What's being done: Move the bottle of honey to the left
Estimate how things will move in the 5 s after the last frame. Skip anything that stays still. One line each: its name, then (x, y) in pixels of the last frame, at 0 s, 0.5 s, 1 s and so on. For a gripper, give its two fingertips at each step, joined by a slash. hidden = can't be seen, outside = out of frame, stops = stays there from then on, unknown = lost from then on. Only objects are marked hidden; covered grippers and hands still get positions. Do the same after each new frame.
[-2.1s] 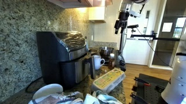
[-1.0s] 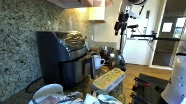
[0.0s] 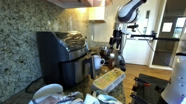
gripper: (117, 49)/(112, 49) (117, 52)/(111, 53) (117, 54)/(111, 55) (115, 55)/(110, 56) (116, 56)/(110, 57) (116, 57)/(110, 59) (115, 57)/(109, 59) (115, 58)/(109, 59) (115, 58)/(110, 59) (114, 58)/(110, 60) (114, 58)/(110, 60)

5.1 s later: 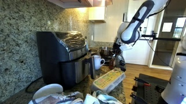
honey bottle with white cap: (112, 62) (114, 57) (115, 48) (114, 45) (109, 47) (104, 52) (103, 53) (102, 54) (100, 56) (100, 64) (99, 69)
gripper: (114, 58)/(110, 59) (116, 52)/(112, 53) (117, 44)/(113, 45) (115, 42)/(112, 42) (110, 43)/(107, 43) (104, 48)/(103, 47) (101, 48)/(101, 48) (100, 48)/(100, 48) (97, 51)/(100, 50) (96, 59)/(100, 58) (94, 63)/(99, 62)

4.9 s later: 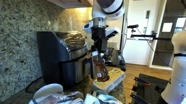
honey bottle with white cap: (100, 68) (95, 69) (90, 75) (87, 80) (85, 82) (85, 85) (86, 87) stops
gripper: (95, 62)/(100, 62) (90, 62)/(95, 61) (86, 66)/(92, 67) (83, 71)/(89, 74) (83, 74)/(87, 79) (83, 77)/(87, 83) (84, 79)/(88, 85) (84, 78)/(88, 85) (83, 76)/(90, 86) (84, 76)/(90, 85) (84, 74)/(90, 83)

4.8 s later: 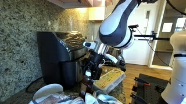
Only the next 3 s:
gripper: (84, 75)/(90, 84) (84, 73)/(90, 82) (85, 70)/(92, 77) (85, 62)/(92, 67) (93, 51)/(97, 52) (109, 42)/(109, 43) (113, 45)/(112, 45)

